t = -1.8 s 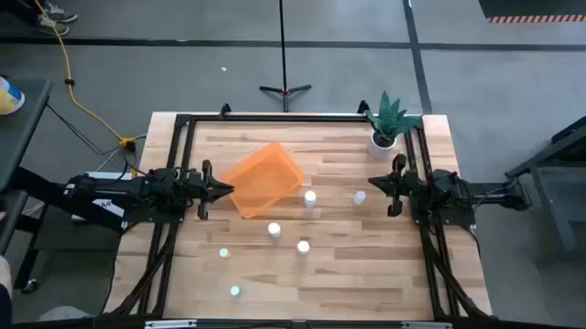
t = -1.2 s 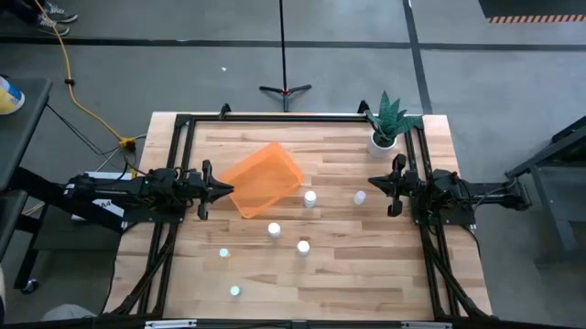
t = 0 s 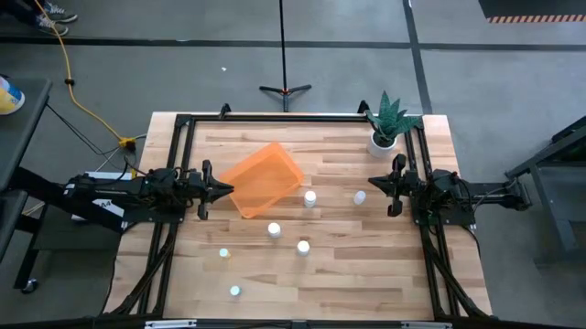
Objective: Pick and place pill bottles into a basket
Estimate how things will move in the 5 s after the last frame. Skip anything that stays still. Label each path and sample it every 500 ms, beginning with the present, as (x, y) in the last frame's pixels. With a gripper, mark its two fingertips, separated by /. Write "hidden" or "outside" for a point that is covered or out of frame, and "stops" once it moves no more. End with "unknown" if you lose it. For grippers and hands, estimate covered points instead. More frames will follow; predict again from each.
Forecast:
robot's right gripper: (369, 180)/(369, 180) (369, 180)/(369, 180) (369, 180)/(369, 180) (369, 180)/(369, 180) (369, 180)/(369, 180) (369, 180)/(369, 180) (369, 180)/(369, 180) (369, 181)/(369, 181) (370, 178)/(370, 178) (374, 179)/(374, 173) (366, 181)/(366, 165)

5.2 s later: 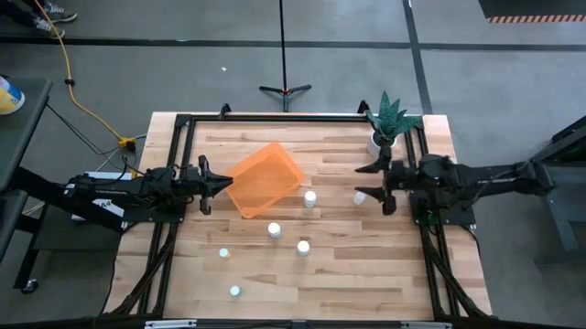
robot's right gripper: (355, 187)/(354, 171) (360, 191)/(361, 175) (361, 197)/(364, 183) (360, 203)/(362, 189) (359, 203)/(361, 189) (358, 202)/(360, 189) (358, 203)/(360, 190) (357, 202)/(360, 189) (357, 199)/(358, 192) (345, 190)/(346, 182) (312, 164)/(315, 156)

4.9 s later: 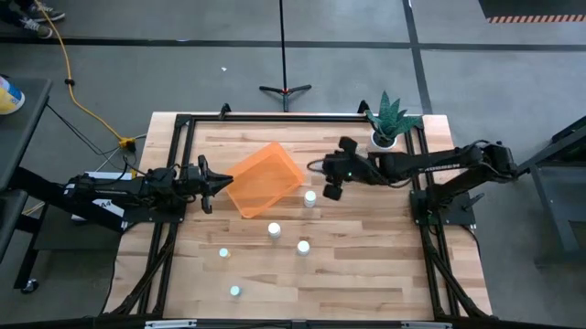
small white pill bottle: hidden (297, 159) (287, 169) (289, 173) (292, 176) (293, 179) (294, 179) (294, 179) (294, 179) (294, 179) hidden
white pill bottle: (309, 199) (309, 199) (309, 199) (309, 199) (309, 199) (309, 199) (309, 199) (309, 199) (309, 199) (308, 197) (298, 184)
robot's right gripper: (318, 168)/(321, 160) (294, 164)/(296, 156) (288, 173)/(290, 165) (289, 177)/(290, 170) (292, 179)/(293, 171) (292, 180)/(294, 170) (299, 182)/(300, 171) (306, 202)/(306, 190) (308, 203)/(308, 188) (308, 201)/(309, 189) (305, 197)/(305, 189)

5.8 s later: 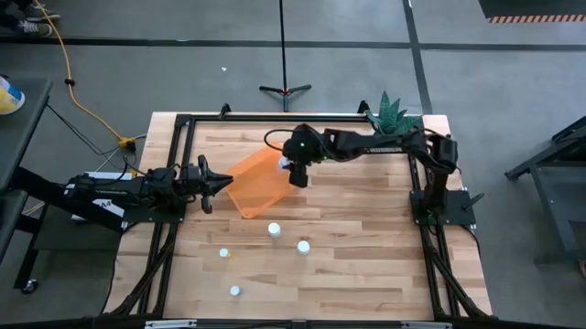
white pill bottle: (284, 164) (280, 166) (275, 168) (271, 170) (268, 162) (269, 161) (272, 164) (274, 166) (273, 165) stops
robot's right gripper: (283, 166)/(285, 158) (286, 166)/(287, 158) (288, 168)/(289, 159) (287, 162)/(289, 152) (295, 210)/(293, 198) (304, 233)/(300, 220) (305, 256)/(296, 241) (302, 253)/(294, 238) (304, 253)/(297, 237) (304, 253)/(298, 239) (305, 237)/(301, 228)

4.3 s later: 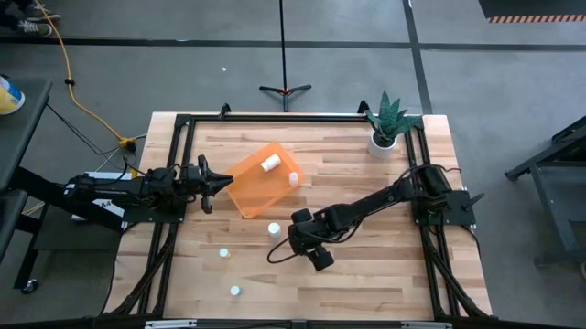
white pill bottle: (274, 230) (274, 230) (274, 230) (274, 230) (274, 230) (274, 230) (274, 230) (274, 230) (274, 230) (274, 230) (268, 204)
robot's right gripper: (305, 254)/(298, 239) (303, 245)/(299, 236) (299, 215)/(296, 205) (279, 172)/(278, 162) (282, 169)/(282, 161) (282, 172)/(282, 159) (275, 193)/(272, 179) (273, 233)/(266, 219) (275, 236)/(269, 222) (274, 234)/(270, 227) (269, 214)/(265, 205)

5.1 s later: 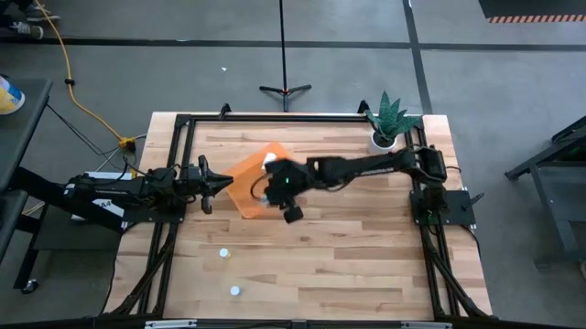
white pill bottle: (266, 199) (270, 191) (274, 184) (277, 179) stops
robot's left gripper: (233, 177)/(233, 181) (233, 177)/(233, 181) (233, 177)/(233, 181) (233, 177)/(233, 182) (233, 177)/(233, 181) (233, 177)/(233, 181) (227, 170)/(225, 186) (253, 211)/(252, 219) (233, 234)/(239, 240) (222, 250)/(230, 259) (220, 246)/(232, 258)
robot's right gripper: (267, 203)/(264, 194) (272, 177)/(271, 169) (274, 180)/(273, 168) (305, 180)/(304, 172) (355, 171)/(356, 167) (369, 171)/(370, 168) stops

